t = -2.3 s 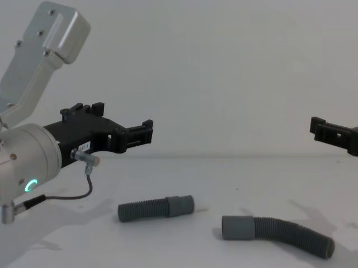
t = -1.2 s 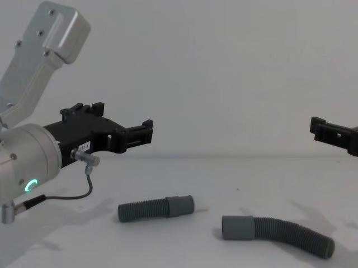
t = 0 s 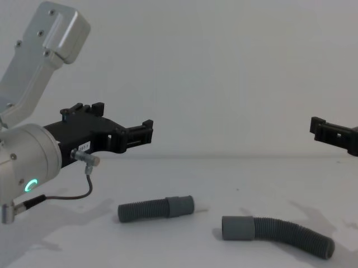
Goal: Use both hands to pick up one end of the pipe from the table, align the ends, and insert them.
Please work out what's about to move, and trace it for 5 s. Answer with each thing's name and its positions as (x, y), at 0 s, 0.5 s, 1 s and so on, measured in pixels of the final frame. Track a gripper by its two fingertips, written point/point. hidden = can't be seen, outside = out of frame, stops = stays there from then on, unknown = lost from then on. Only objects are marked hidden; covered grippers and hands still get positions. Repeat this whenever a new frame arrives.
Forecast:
left gripper: (101, 107)/(150, 124) (103, 108)/(151, 125) (105, 111)/(153, 128) (111, 120)/(156, 139) (117, 129)/(158, 149) (129, 151)/(166, 171) (140, 165)/(174, 184) (140, 171)/(172, 191) (138, 175)/(167, 197) (136, 180)/(163, 204) (135, 184)/(161, 208)
right gripper: (313, 125)/(357, 116) (311, 126)/(357, 117) (307, 129)/(353, 119) (297, 138)/(337, 124) (287, 147)/(321, 129) (280, 160)/(310, 140) (275, 177)/(302, 155) (274, 189)/(298, 166) (273, 199)/(296, 176) (273, 209)/(294, 185) (271, 212)/(295, 189)

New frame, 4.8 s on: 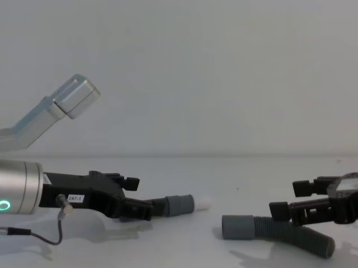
left gripper: (136, 184)/(162, 208) (133, 185)/(159, 208) (140, 192)/(166, 213) (142, 193)/(168, 216) (144, 195)/(170, 220) (145, 197)/(170, 224) (144, 199)/(169, 227) stops
right gripper: (273, 212)/(296, 189) (269, 212)/(293, 190) (268, 215)/(293, 193) (269, 221)/(293, 199) (270, 228)/(294, 206) (270, 236)/(293, 213) (269, 241)/(291, 217) (269, 244)/(291, 220) (269, 246)/(292, 224) (270, 247)/(292, 227) (273, 243)/(290, 229)

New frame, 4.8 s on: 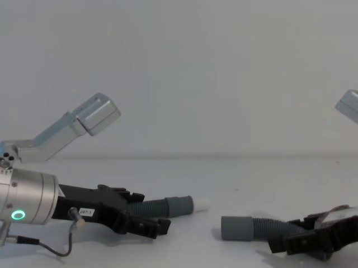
left gripper: (142, 199)/(167, 227) (142, 199)/(167, 227) (142, 200)/(167, 226) (144, 201)/(166, 225) (145, 202)/(165, 224) (146, 204)/(164, 223) (147, 205)/(162, 223) (148, 205)/(161, 221) (148, 206)/(159, 220) stops
right gripper: (271, 245)/(291, 228) (276, 241)/(288, 231) (277, 240)/(288, 231) stops

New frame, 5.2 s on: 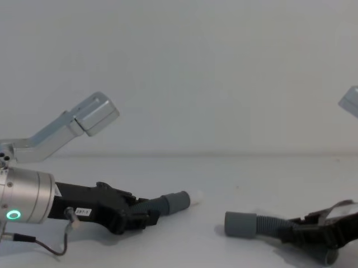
gray corrugated pipe with white connector: (159, 207) (156, 194) (154, 181) (151, 178) (149, 179) (148, 179) stops
curved gray corrugated pipe with socket: (282, 231) (290, 209) (297, 186) (295, 178) (290, 174) (284, 172) (279, 174) (273, 176) (270, 178) (267, 181) (268, 184)
left gripper: (147, 205)/(156, 218) (144, 190)/(149, 206) (140, 175)/(142, 194) (138, 172)/(139, 193) (136, 172)/(135, 193) stops
right gripper: (281, 236)/(291, 226) (289, 214)/(298, 204) (297, 192)/(305, 181) (295, 185)/(302, 173) (290, 180)/(296, 167) (284, 178)/(290, 165) (278, 180)/(284, 167) (272, 180)/(278, 168) (269, 183)/(275, 171) (267, 186)/(272, 174) (268, 189)/(274, 177)

